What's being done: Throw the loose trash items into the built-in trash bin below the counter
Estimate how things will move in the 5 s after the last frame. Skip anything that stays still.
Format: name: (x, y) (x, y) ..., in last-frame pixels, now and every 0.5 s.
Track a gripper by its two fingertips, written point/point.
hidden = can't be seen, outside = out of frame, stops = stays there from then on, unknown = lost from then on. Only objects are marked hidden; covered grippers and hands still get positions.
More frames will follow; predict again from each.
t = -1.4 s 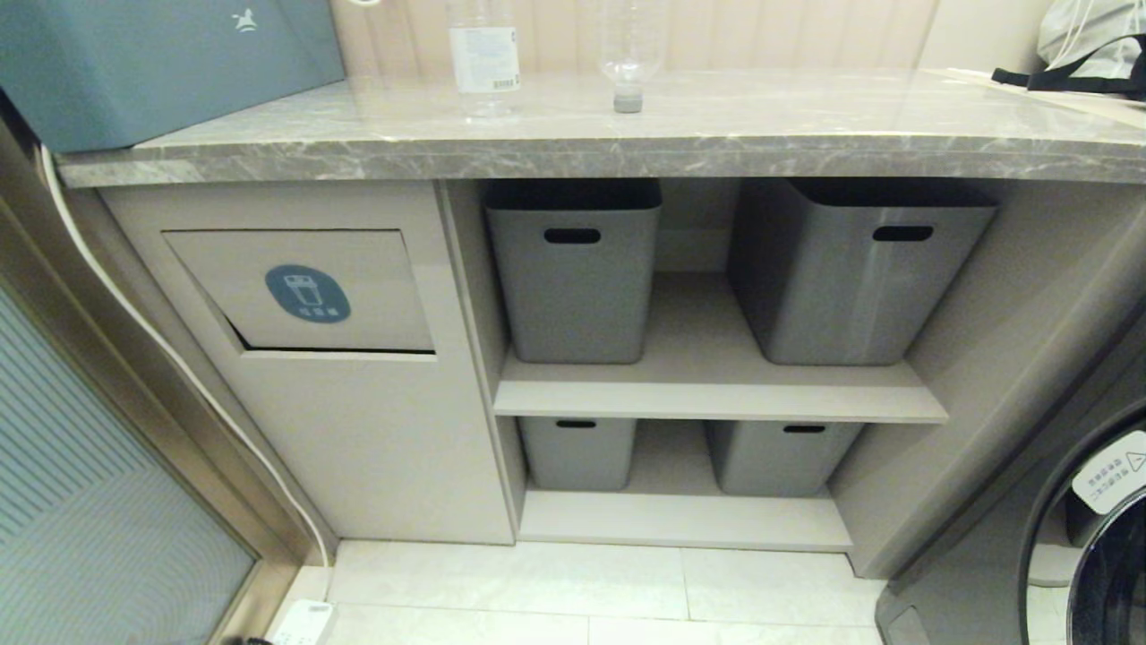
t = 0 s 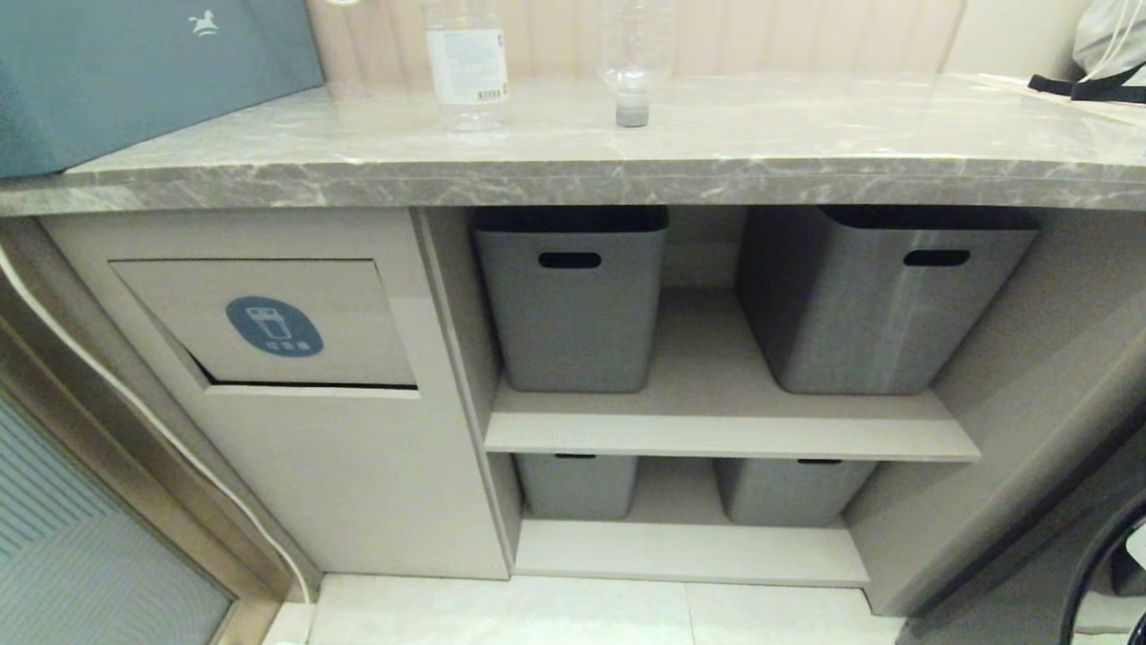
clear bottle with white label: (464, 29) (446, 42) (428, 56) (425, 99) (455, 202) (466, 261) (473, 296) stops
clear bottle with blue patterned label: (636, 23) (640, 32) (645, 41) (646, 82) (641, 188) (638, 247) (636, 283) stops
trash bin flap with blue sticker: (272, 326) (245, 360) (217, 395) (215, 433) (263, 480) (282, 505) (294, 520) stops
robot's left gripper: outside outside outside outside outside outside outside (149, 419)/(201, 473) (311, 307)/(371, 354) (375, 298)/(437, 343) (423, 288)/(482, 330)

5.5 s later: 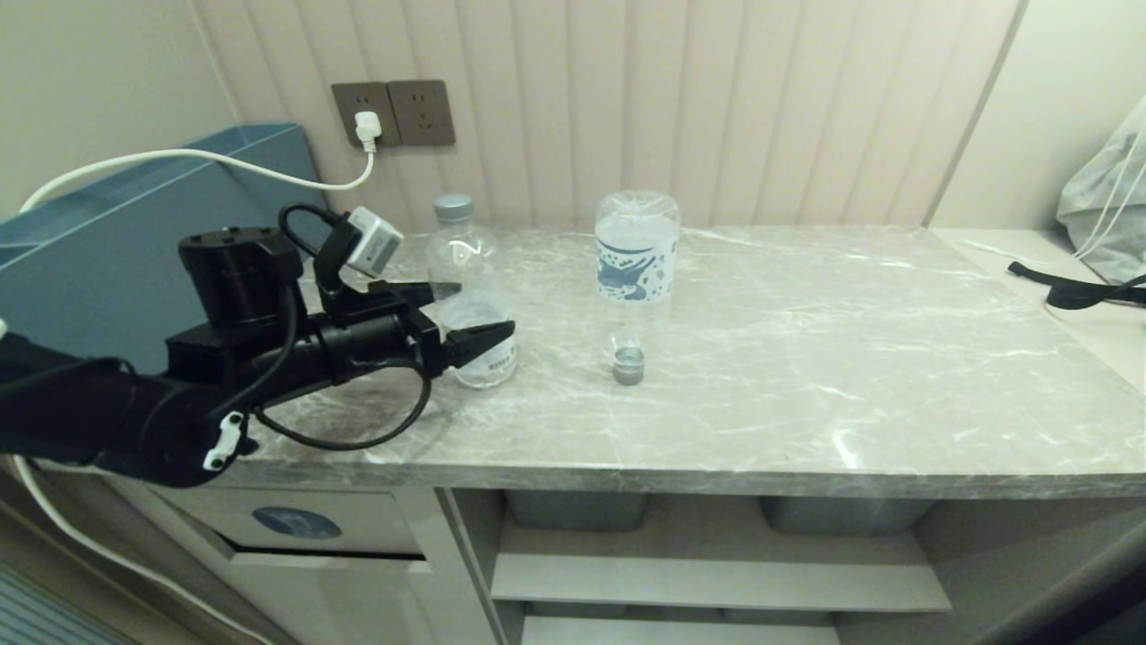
clear bottle with white label: (473, 296) (461, 288) (350, 237) (101, 278) (39, 573) (115, 545) (164, 496) (212, 445) (247, 408) hidden hidden
clear bottle with blue patterned label: (636, 283) (636, 283) (636, 269) (641, 193) (646, 97) (650, 38) (650, 32) stops
trash bin flap with blue sticker: (294, 520) (293, 519) (289, 514) (265, 482) (233, 441) (199, 402) (197, 386) (197, 371) (197, 359) (198, 362) (202, 378)
robot's left gripper: (458, 284)/(515, 325) (470, 295)/(505, 318) (376, 230)/(414, 242) (115, 246)/(174, 260) (10, 542)/(31, 509) (133, 556)/(124, 494) (183, 477)/(166, 426) (236, 450)/(223, 407) (278, 432)/(266, 377) (289, 439)/(275, 368) (253, 456)/(241, 389)

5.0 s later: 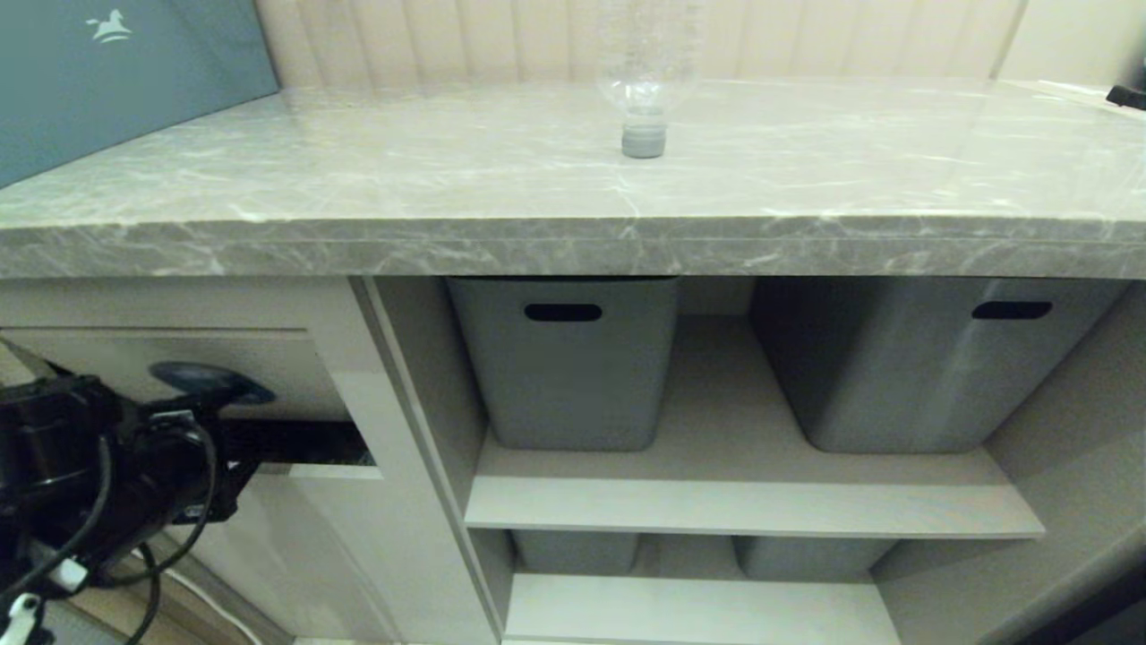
clear bottle with blue patterned label: (650, 29) (650, 30) (648, 48) (643, 142) (638, 235) (638, 238) (638, 238) (636, 237) (631, 233) (516, 127) (220, 189)
trash bin flap with blue sticker: (202, 378) (194, 399) (199, 425) (238, 461) (278, 498) stops
robot's left gripper: (253, 456)/(241, 389) (147, 449)/(147, 446) (104, 399)/(107, 399) (240, 231)/(242, 233) (499, 230)/(505, 235) (542, 224)/(597, 258) (586, 202)/(664, 240) (610, 199)/(693, 238) (639, 202)/(690, 222) (526, 115)/(567, 76) (189, 174)/(192, 103)

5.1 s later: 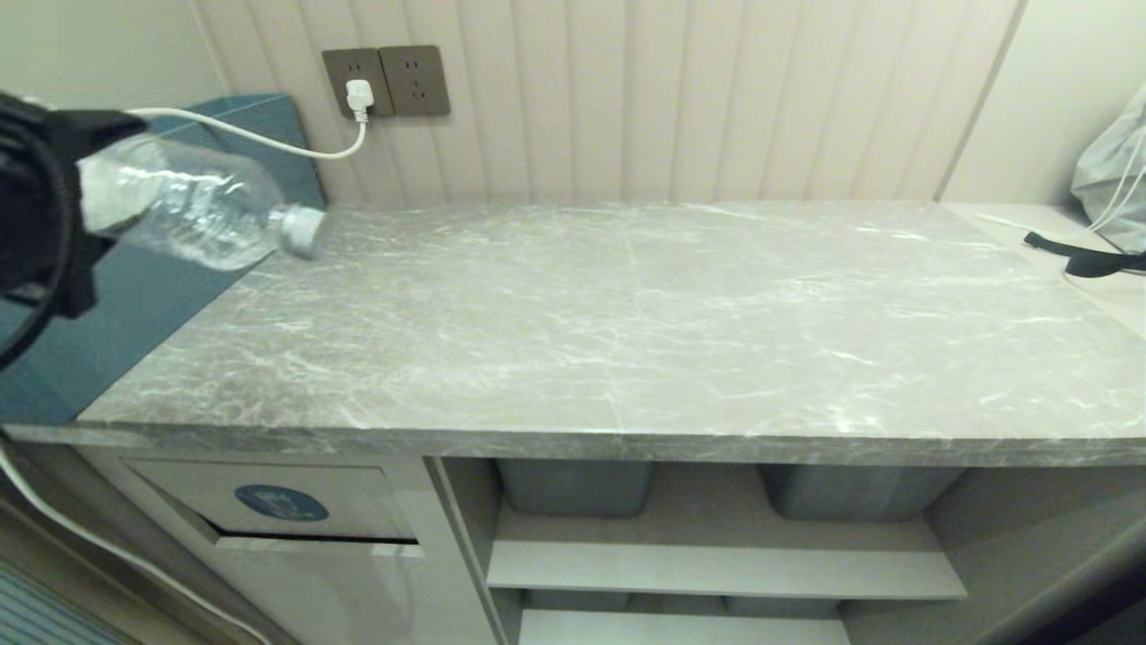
clear bottle with blue patterned label: (179, 199) (56, 426) (163, 486) (226, 472) (231, 430) (238, 401) (259, 399) (283, 394) hidden hidden hidden
trash bin flap with blue sticker: (278, 500) (253, 468) (217, 426) (195, 396) (193, 368) (192, 349) (191, 348) (191, 350) (196, 363) (200, 376) (200, 388)
robot's left gripper: (147, 195)/(147, 122) outside (154, 507)/(140, 446) (208, 488)/(199, 436) (213, 442)/(208, 397) (234, 417)/(229, 375) (249, 425)/(243, 365) (255, 428)/(249, 355) (245, 429)/(240, 361) (176, 459)/(176, 455) (143, 546)/(147, 544)

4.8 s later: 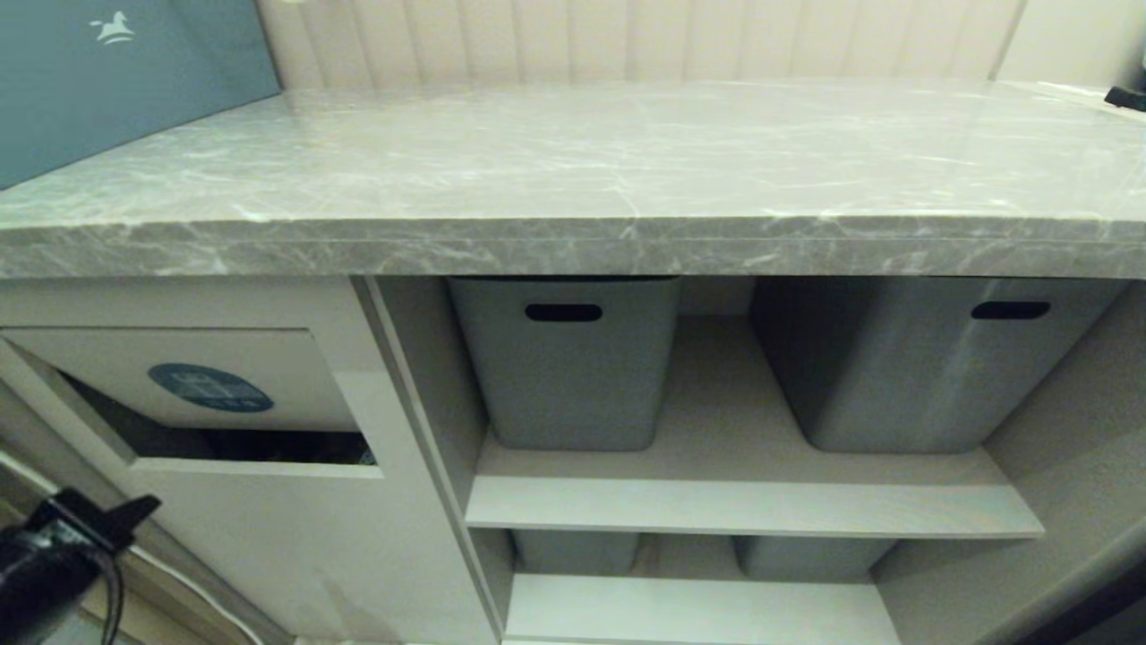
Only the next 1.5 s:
robot's left gripper: (147, 499)/(150, 497) (127, 636)/(132, 636) outside outside

